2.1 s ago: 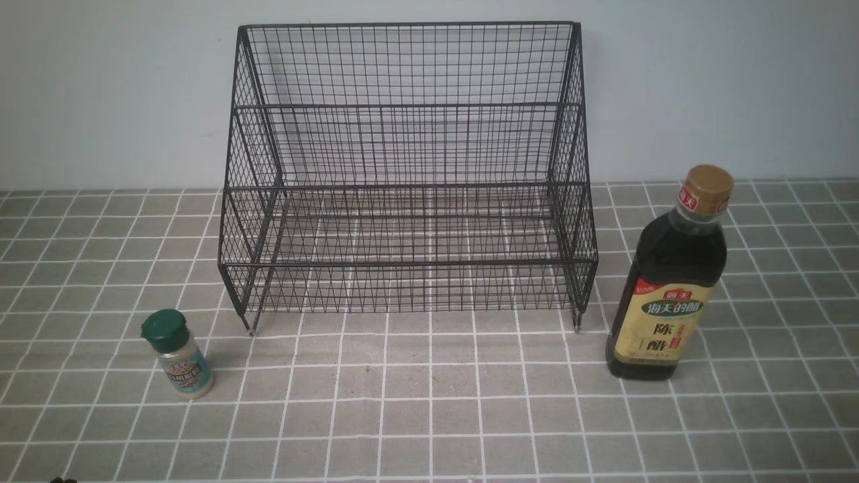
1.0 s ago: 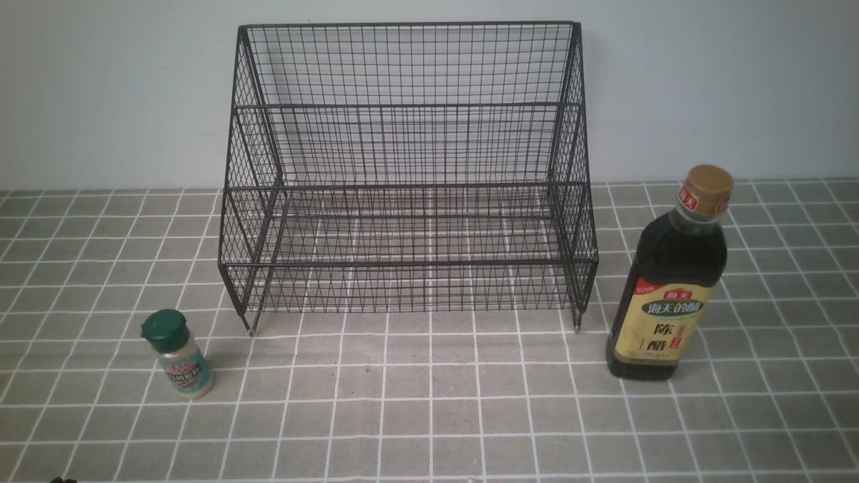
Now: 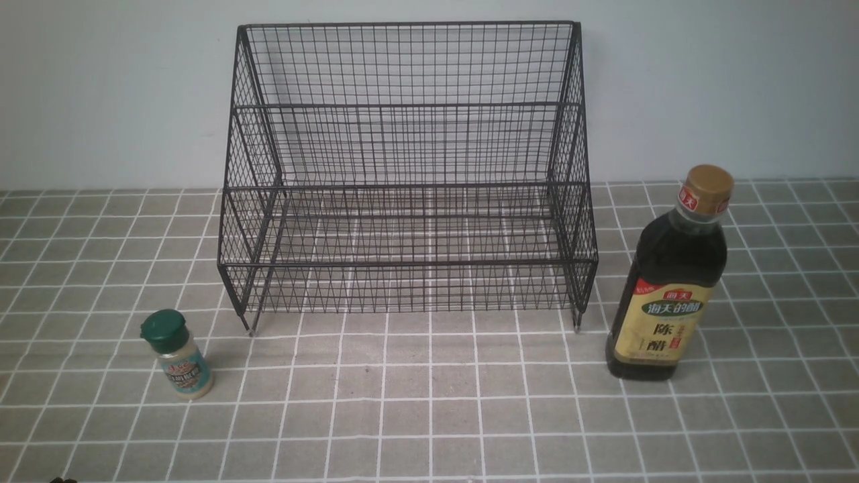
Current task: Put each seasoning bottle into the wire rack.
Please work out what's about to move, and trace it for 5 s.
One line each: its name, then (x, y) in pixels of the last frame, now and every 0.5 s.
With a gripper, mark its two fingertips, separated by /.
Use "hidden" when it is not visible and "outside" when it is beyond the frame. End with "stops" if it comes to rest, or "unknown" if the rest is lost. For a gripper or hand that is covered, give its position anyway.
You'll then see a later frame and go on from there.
dark vinegar bottle with yellow label: (668, 278) (669, 276) (670, 275) (690, 208) (667, 100) (555, 152) (485, 195) stops
robot's right gripper: outside (730, 125)/(770, 113) (676, 196)/(726, 185) (707, 161)/(738, 144) outside (457, 51)/(479, 30) (451, 117)/(472, 99) (458, 37)/(489, 11) outside (853, 2)/(854, 2) (704, 212)/(704, 212)

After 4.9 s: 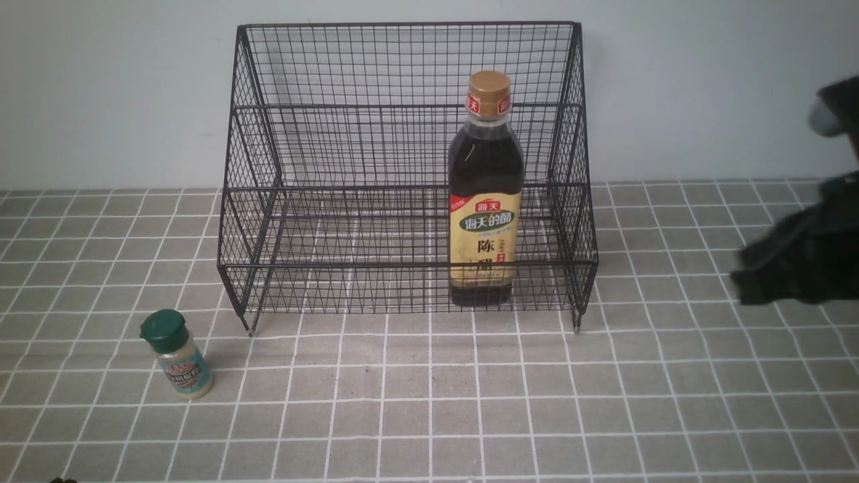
robot's left gripper: outside outside outside outside outside outside outside outside outside (57, 393)/(57, 393) (119, 371)/(119, 371)
robot's right gripper: (738, 254)/(738, 254) (814, 36)/(815, 36) outside outside outside outside stops

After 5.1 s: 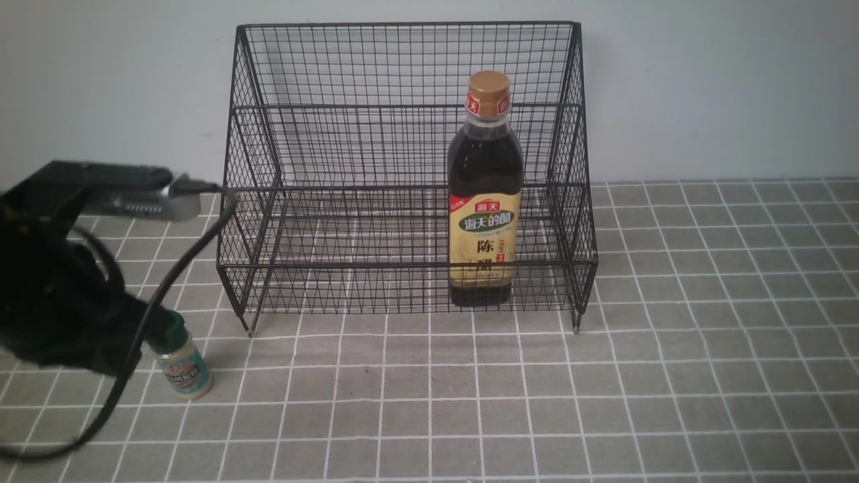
small green-capped spice shaker: (177, 354) (177, 354) (177, 354) (170, 345) (202, 279) (268, 216) (279, 253) (281, 259) (287, 258) stops
robot's left gripper: (112, 346)/(112, 346) (114, 277)/(143, 282) (124, 298)/(194, 311) (152, 320)/(188, 324) (157, 217)/(199, 218) (244, 137)/(283, 137) (262, 204)/(297, 207) (255, 216)/(296, 220) (231, 111)/(246, 112) (59, 71)/(59, 71) outside

